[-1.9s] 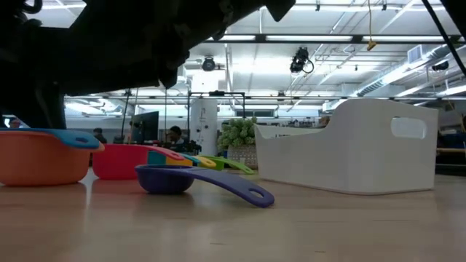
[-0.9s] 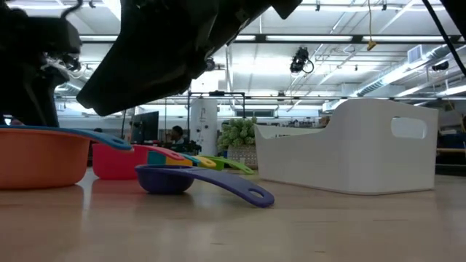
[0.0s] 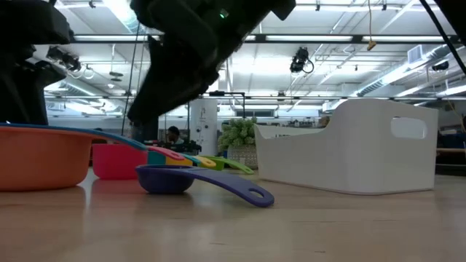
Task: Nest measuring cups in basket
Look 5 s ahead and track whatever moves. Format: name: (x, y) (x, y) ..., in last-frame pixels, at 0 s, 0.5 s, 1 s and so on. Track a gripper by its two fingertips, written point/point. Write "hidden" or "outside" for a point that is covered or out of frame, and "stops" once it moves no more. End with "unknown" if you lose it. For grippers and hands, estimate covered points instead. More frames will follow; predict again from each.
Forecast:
pink measuring cup: (127, 160) (127, 160) (127, 160) (127, 160) (127, 160) (127, 160) (124, 156) (116, 136) (96, 113) (72, 124) (52, 135)
robot's left gripper: (43, 128)/(26, 127) (50, 114)/(28, 108) (69, 119)/(51, 114) (67, 135)/(44, 133) (69, 98)/(50, 92) (67, 94)/(47, 86) (65, 94)/(46, 86) (56, 99)/(37, 94) (69, 80)/(58, 72) (74, 74)/(65, 65) (73, 75)/(63, 65)
robot's right gripper: (128, 118)/(138, 121) (168, 117)/(172, 116) (158, 111)/(163, 111) (155, 129)/(165, 127) (142, 147)/(159, 145) (145, 150)/(158, 150) (148, 153)/(156, 152) (149, 136)/(156, 137) (126, 89)/(134, 95) (107, 99)/(119, 106) (100, 95)/(118, 109)

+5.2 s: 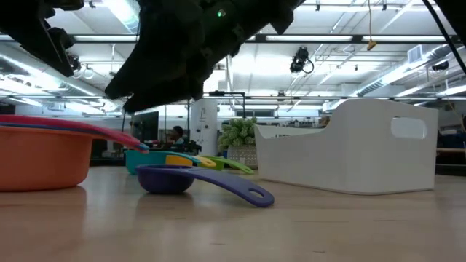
robot's left gripper: (71, 75)/(60, 65) (76, 82)/(61, 73) (79, 73)/(64, 63) (73, 79)/(59, 70) (72, 79)/(58, 71) (72, 79)/(58, 71) (72, 79)/(58, 71) (70, 79)/(55, 71) (72, 78)/(57, 70) (72, 91)/(57, 89) (85, 98)/(73, 102)
robot's right gripper: (109, 93)/(126, 107) (98, 88)/(119, 98) (53, 22)/(89, 49) (76, 111)/(113, 117) (75, 127)/(112, 134) (94, 149)/(121, 150) (103, 145)/(116, 147) (102, 134)/(122, 139) (123, 87)/(140, 100) (156, 135)/(169, 136) (157, 126)/(168, 122)

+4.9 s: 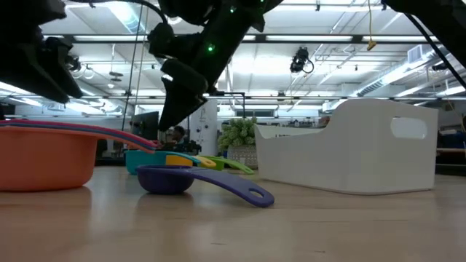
teal measuring cup: (153, 162) (153, 162) (153, 162) (144, 162) (141, 162) (141, 162) (141, 162) (141, 158) (132, 132) (109, 99) (76, 90)
robot's left gripper: (80, 95)/(67, 99) (102, 90)/(94, 91) (106, 101)/(97, 104) (105, 102)/(96, 104) (103, 104)/(92, 106) (102, 105)/(91, 106) (100, 106)/(89, 107) (99, 107)/(88, 109) (98, 96)/(88, 96) (96, 66)/(83, 57) (92, 55)/(79, 43)
robot's right gripper: (159, 129)/(170, 124) (166, 136)/(177, 132) (167, 152)/(179, 145) (161, 156)/(172, 156) (160, 155)/(172, 155) (163, 164)/(173, 163) (164, 163)/(171, 162) (165, 159)/(171, 158) (161, 124)/(167, 126) (145, 102)/(152, 107) (114, 79)/(124, 88)

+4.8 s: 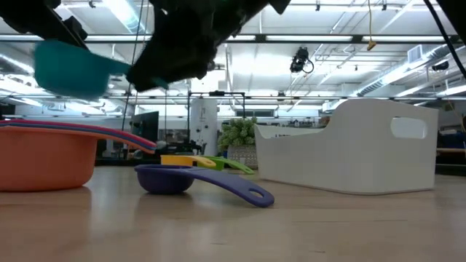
teal measuring cup: (84, 71) (64, 118) (59, 130) (59, 134) stops
yellow measuring cup: (183, 163) (183, 163) (183, 163) (183, 163) (183, 163) (183, 163) (183, 163) (183, 163) (183, 163) (177, 162) (167, 163)
purple measuring cup: (194, 181) (180, 166) (186, 168) (196, 175) (204, 180) stops
robot's left gripper: (92, 60)/(79, 48) (92, 54)/(79, 40) (93, 51)/(80, 37) (93, 52)/(80, 38) (94, 52)/(81, 39) (94, 52)/(82, 39) (95, 52)/(83, 40) (97, 52)/(85, 40) (95, 55)/(83, 45) stops
robot's right gripper: (127, 80)/(135, 88) (113, 127)/(123, 130) (112, 132)/(123, 135) (104, 115)/(120, 122) (130, 74)/(143, 84) (168, 66)/(177, 72) (182, 112)/(193, 113) (188, 126)/(202, 126) (178, 138)/(193, 137) (187, 162)/(202, 159) (185, 171)/(198, 167)

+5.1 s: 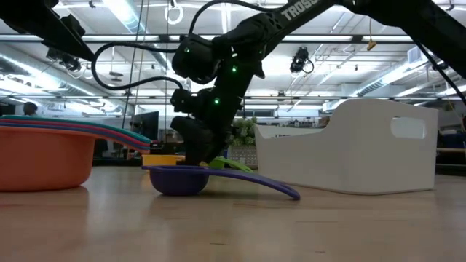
yellow measuring cup: (167, 163) (167, 163) (164, 161) (162, 159) (151, 146) (129, 115) (107, 84) (75, 74) (55, 88) (53, 104) (54, 116)
robot's right gripper: (185, 172)/(198, 168) (178, 168)/(190, 167) (178, 166)/(188, 165) (178, 164)/(186, 163) (176, 152)/(184, 152) (170, 125)/(178, 126) (146, 102)/(155, 106) (106, 67)/(120, 79) (102, 94)/(119, 103) (97, 117)/(113, 124) (91, 107)/(109, 119)

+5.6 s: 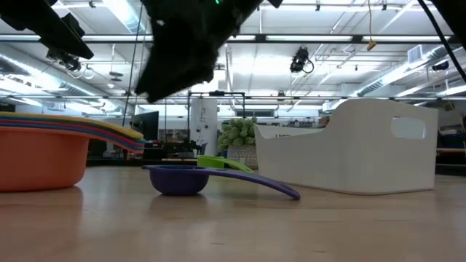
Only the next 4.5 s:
green measuring cup: (219, 164) (219, 164) (219, 164) (219, 164) (217, 164) (211, 163) (207, 158) (193, 138) (169, 118) (146, 90)
robot's left gripper: (91, 56)/(78, 43) (91, 56)/(78, 45) (88, 67)/(75, 59) (89, 67)/(76, 60) (88, 68)/(76, 62) (89, 68)/(76, 62) (88, 69)/(76, 62) (88, 69)/(76, 62) (87, 86)/(70, 84) (73, 78)/(51, 70)
robot's right gripper: (137, 95)/(149, 102) (206, 142)/(214, 138) (224, 160)/(230, 155) (218, 162)/(232, 160) (217, 169)/(229, 167) (218, 168)/(226, 167) (216, 164)/(224, 163) (202, 145)/(210, 146) (185, 131)/(193, 135) (158, 93)/(168, 101)

